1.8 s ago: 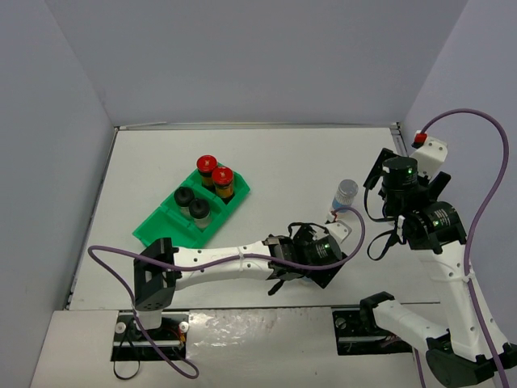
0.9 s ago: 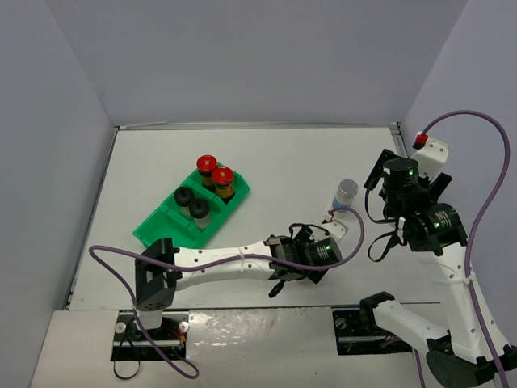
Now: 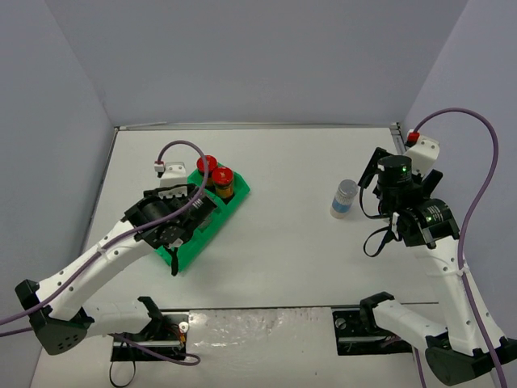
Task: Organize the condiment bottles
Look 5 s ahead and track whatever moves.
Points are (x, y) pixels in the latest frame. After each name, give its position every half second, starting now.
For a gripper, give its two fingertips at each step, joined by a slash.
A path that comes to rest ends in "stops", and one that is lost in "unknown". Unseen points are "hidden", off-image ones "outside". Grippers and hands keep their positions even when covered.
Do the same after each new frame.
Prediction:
robot's left gripper: (163, 217)/(182, 215) (146, 220)/(164, 216) (152, 210)/(169, 207) (148, 215)/(165, 211) (151, 216)/(167, 210) (147, 218)/(163, 212) (143, 220)/(165, 212) (138, 219)/(165, 209) (139, 182)/(170, 173) (217, 163)/(247, 165) (290, 166)/(316, 177)
robot's right gripper: (374, 173)/(408, 188) (373, 173)/(407, 187) (373, 174)/(407, 189) (372, 175)/(406, 189) (372, 175)/(406, 189) (372, 175)/(405, 189) (371, 175)/(405, 189) (370, 175)/(404, 189) (371, 175)/(405, 189) (385, 175)/(417, 191) (391, 178)/(424, 195)

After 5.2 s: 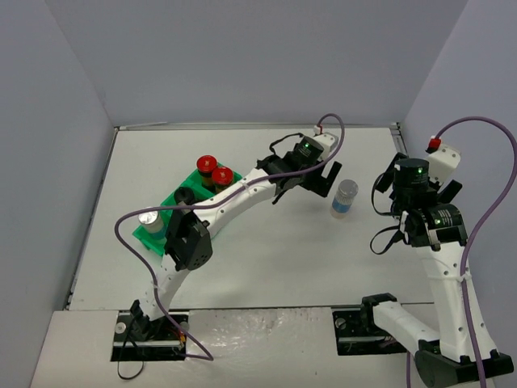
silver-capped blue-label shaker bottle: (343, 199) (343, 199) (343, 199) (343, 199) (343, 199) (343, 199) (343, 199) (332, 198) (301, 202) hidden hidden
robot's left gripper: (310, 177)/(333, 190) (338, 180)/(358, 195) (343, 181)/(362, 197) (346, 185)/(364, 200) (347, 187)/(364, 202) (347, 188)/(361, 200) (346, 191)/(357, 201) (337, 192)/(349, 201) (298, 189)/(312, 199) (237, 201)/(254, 205) (195, 216)/(213, 217)
robot's right gripper: (395, 180)/(428, 199) (396, 182)/(429, 201) (398, 185)/(431, 204) (398, 185)/(432, 204) (398, 186)/(432, 204) (399, 186)/(432, 205) (399, 186)/(432, 205) (398, 186)/(432, 205) (393, 185)/(426, 203) (382, 183)/(415, 200) (380, 183)/(412, 198)

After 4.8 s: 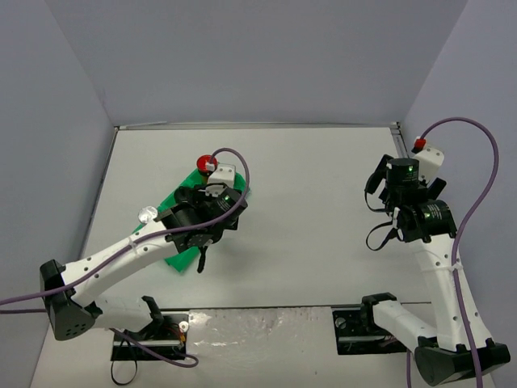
robot's left gripper: (212, 211)/(230, 213) (184, 222)/(202, 221) (164, 233)/(181, 229) (168, 235)/(184, 230) (170, 233)/(186, 228) (169, 235)/(185, 230) (163, 237)/(189, 229) (156, 223)/(185, 215) (150, 210)/(181, 205) (163, 195)/(195, 195) (172, 193)/(203, 195)
robot's right gripper: (381, 182)/(413, 198) (379, 184)/(412, 199) (379, 184)/(411, 199) (379, 184)/(411, 199) (379, 184)/(411, 199) (378, 184)/(410, 199) (377, 184)/(409, 199) (376, 184)/(409, 199) (371, 184)/(403, 198) (355, 177)/(387, 188) (336, 166)/(368, 175)

